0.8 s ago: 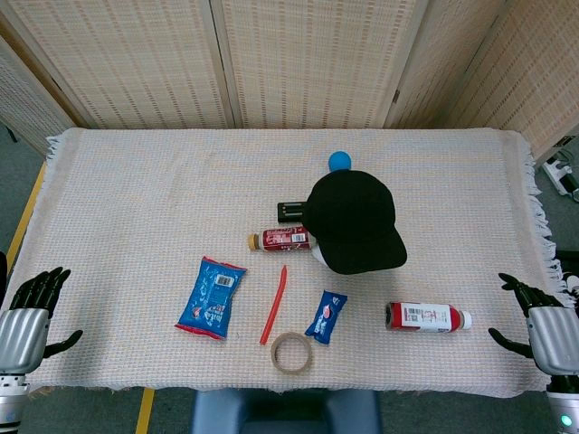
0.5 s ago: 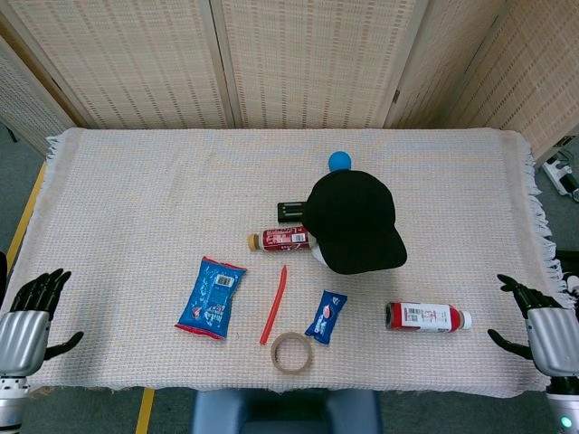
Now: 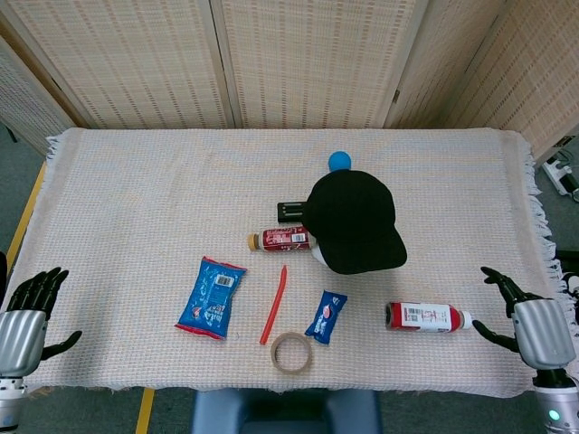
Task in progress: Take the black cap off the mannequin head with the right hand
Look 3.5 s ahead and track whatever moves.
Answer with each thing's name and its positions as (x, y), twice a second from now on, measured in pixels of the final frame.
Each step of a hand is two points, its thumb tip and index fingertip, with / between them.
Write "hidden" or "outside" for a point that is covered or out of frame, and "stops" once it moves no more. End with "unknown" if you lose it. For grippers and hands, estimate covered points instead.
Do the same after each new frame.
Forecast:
black baseball cap: (354, 222) (354, 222) (353, 223) (350, 217) (366, 188) (416, 183) (435, 222) (423, 236)
right robot hand: (473, 321)/(481, 268) (414, 291)/(423, 245) (378, 273)/(384, 234) (375, 263)/(378, 234) (388, 235)/(393, 210) (433, 230)/(438, 209) (450, 262)/(452, 245) (426, 273)/(423, 255)

